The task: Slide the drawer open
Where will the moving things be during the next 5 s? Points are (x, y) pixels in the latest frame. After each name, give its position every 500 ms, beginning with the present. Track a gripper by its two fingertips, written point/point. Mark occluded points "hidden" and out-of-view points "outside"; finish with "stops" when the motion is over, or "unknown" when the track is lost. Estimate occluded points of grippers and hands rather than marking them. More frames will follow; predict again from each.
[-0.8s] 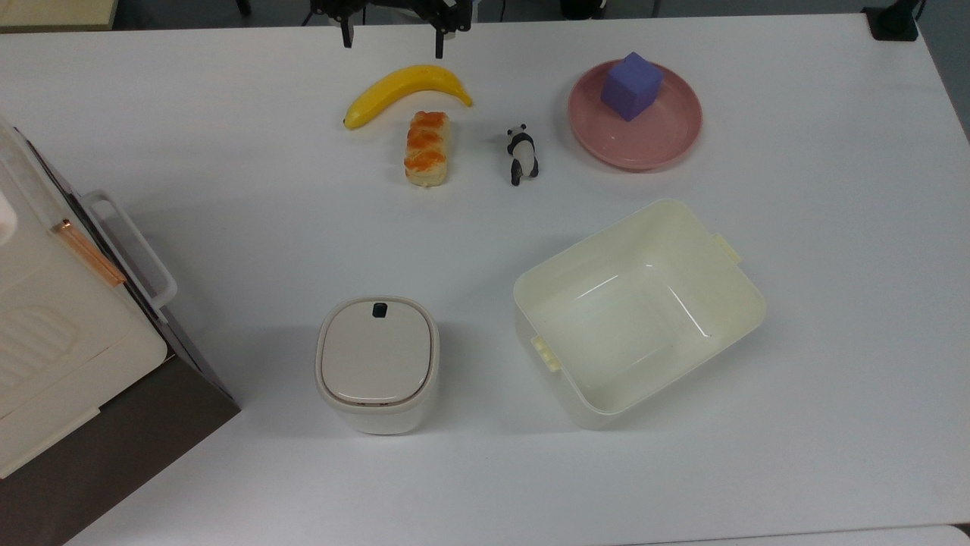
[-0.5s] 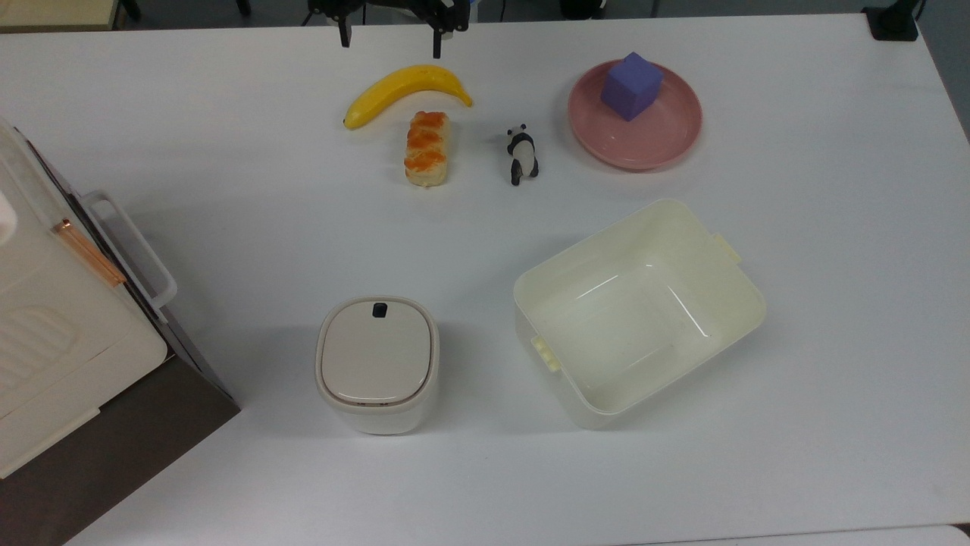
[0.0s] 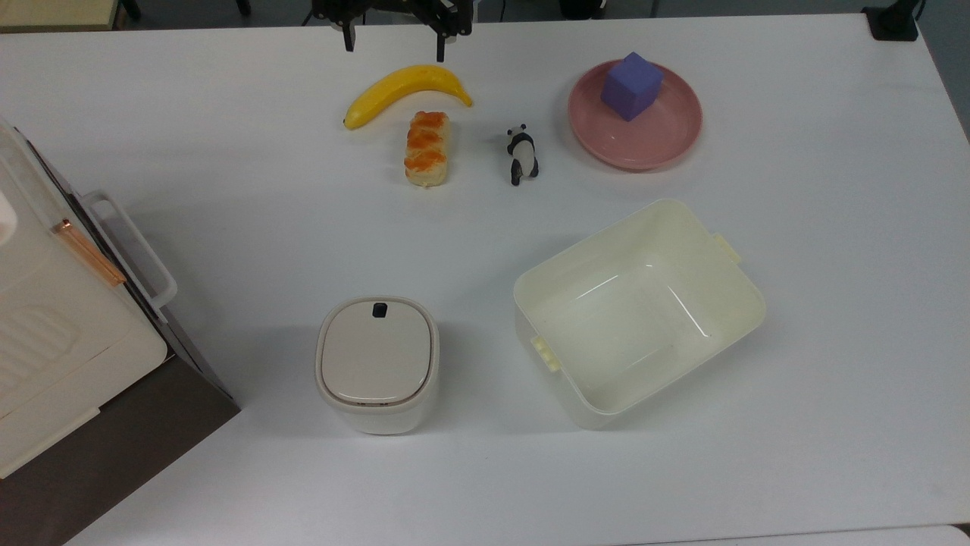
wooden drawer with white handle: (68, 291) (68, 291) (68, 291) (68, 291) (68, 291) (68, 291) (69, 290) (74, 288) (78, 286) (92, 281) (133, 259)
gripper: (355, 48)/(437, 57) (334, 69)/(415, 58) (269, 135)/(347, 111) (200, 193)/(277, 169) (150, 220)/(226, 201) (135, 240)/(195, 225) (138, 248)/(184, 237) (146, 245)/(158, 242) (147, 245)/(158, 242) (161, 238)/(172, 236) (214, 213)/(224, 211)

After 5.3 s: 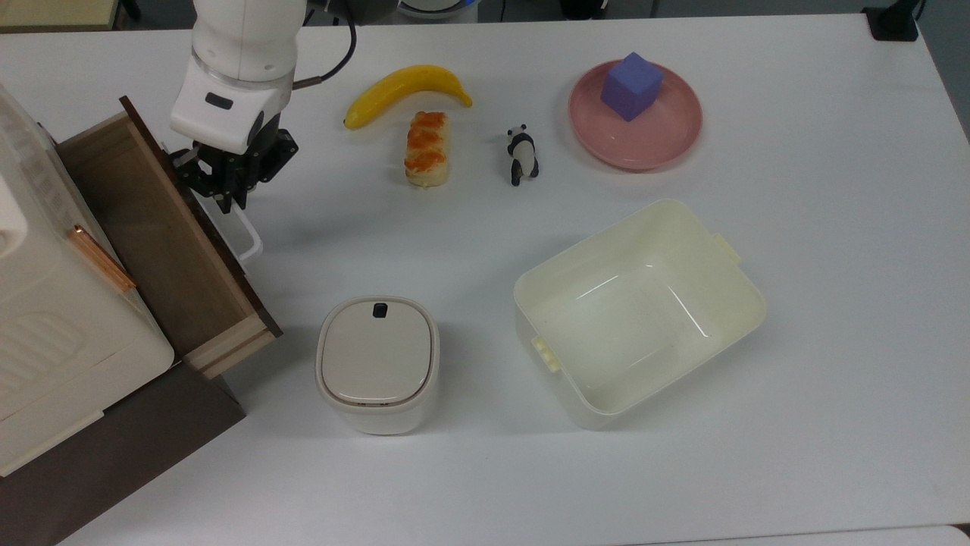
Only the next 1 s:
gripper: (226, 209)/(236, 206) (237, 203)/(279, 193) (320, 142)/(400, 135)

